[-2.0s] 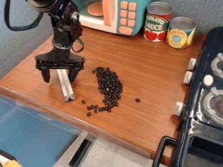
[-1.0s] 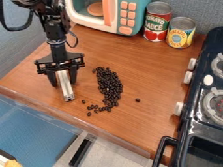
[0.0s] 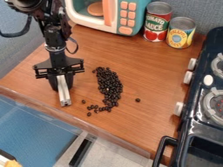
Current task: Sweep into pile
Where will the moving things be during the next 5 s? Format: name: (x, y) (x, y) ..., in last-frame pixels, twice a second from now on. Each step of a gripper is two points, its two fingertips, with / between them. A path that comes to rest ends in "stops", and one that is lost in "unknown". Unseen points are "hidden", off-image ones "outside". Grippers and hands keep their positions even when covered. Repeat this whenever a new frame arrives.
silver metal bar: (62, 83) (62, 87) (64, 90) (71, 91) (81, 91) (90, 87) (97, 83) (102, 81) (107, 78) (91, 82) (74, 86)
pile of black beans: (108, 88) (108, 88) (108, 88) (108, 88) (109, 88) (110, 88) (113, 87) (117, 85) (120, 83) stops
black robot gripper: (56, 90)/(69, 88) (56, 94)/(70, 92) (57, 98)/(71, 95) (65, 99)/(79, 96) (75, 99)/(88, 95) (85, 96)/(97, 91) (91, 92)/(104, 87) (97, 89)/(109, 84) (102, 86)/(114, 82) (85, 90)/(99, 86) (68, 94)/(83, 90)

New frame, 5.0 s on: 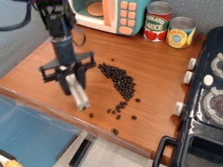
silver metal bar: (74, 86) (78, 99) (80, 99) (87, 85) (90, 82) (90, 81) (91, 81) (87, 72) (98, 65) (123, 62) (142, 62)
black robot gripper: (68, 94)/(83, 90) (71, 107)/(86, 102) (73, 107)/(87, 103) (81, 93)/(94, 88) (84, 89)/(96, 85) (85, 89)/(97, 84) (86, 89)/(99, 84) (82, 82)/(95, 76) (92, 74)/(106, 68) (118, 70)/(131, 64) (139, 69)/(151, 63)

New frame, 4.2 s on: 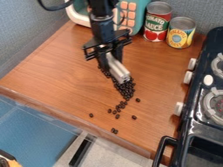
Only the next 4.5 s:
silver metal bar: (112, 62) (131, 62) (143, 63) (144, 65) (140, 68) (134, 72) (128, 76) (126, 75) (128, 70) (130, 67)
pile of black beans: (120, 83) (120, 83) (120, 83) (120, 83) (119, 84) (116, 85) (114, 86) (113, 87) stops
black robot gripper: (106, 71)/(119, 65) (126, 70)/(139, 64) (140, 70)/(151, 64) (141, 72)/(152, 66) (136, 76)/(148, 70) (130, 79)/(141, 74) (123, 83)/(135, 78) (122, 82)/(134, 77) (124, 78)/(136, 73) (125, 75)/(137, 69)

